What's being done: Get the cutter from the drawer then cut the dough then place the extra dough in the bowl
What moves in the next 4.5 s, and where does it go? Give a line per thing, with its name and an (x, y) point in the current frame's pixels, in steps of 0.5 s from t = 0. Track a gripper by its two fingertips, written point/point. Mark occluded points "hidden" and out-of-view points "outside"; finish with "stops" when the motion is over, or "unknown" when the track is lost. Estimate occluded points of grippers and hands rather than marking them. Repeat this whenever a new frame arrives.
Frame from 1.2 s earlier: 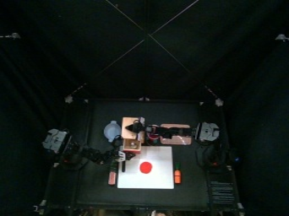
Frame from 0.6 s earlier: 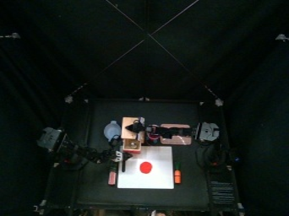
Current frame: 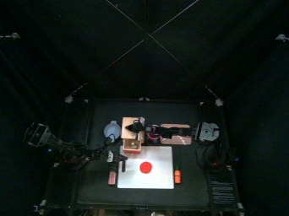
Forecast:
small metal dough cutter: (133, 145) (133, 145) (133, 145) (133, 145) hidden hidden (131, 143) (142, 149) (158, 157) hidden
left gripper: (128, 159)/(127, 158) (124, 151)/(123, 143) (123, 149)/(123, 142) (123, 148)/(123, 141) (123, 148)/(123, 141) (123, 148)/(123, 141) (123, 148)/(123, 140) (123, 146)/(123, 139) (123, 144)/(122, 138) (123, 143)/(123, 136)
right gripper: (125, 128)/(125, 127) (126, 131)/(126, 130) (128, 139)/(129, 136) (130, 146)/(131, 142) (131, 146)/(131, 143) (130, 145)/(130, 143) (129, 145)/(129, 142) (141, 150)/(141, 148) (157, 158)/(157, 156) (160, 160)/(160, 158)

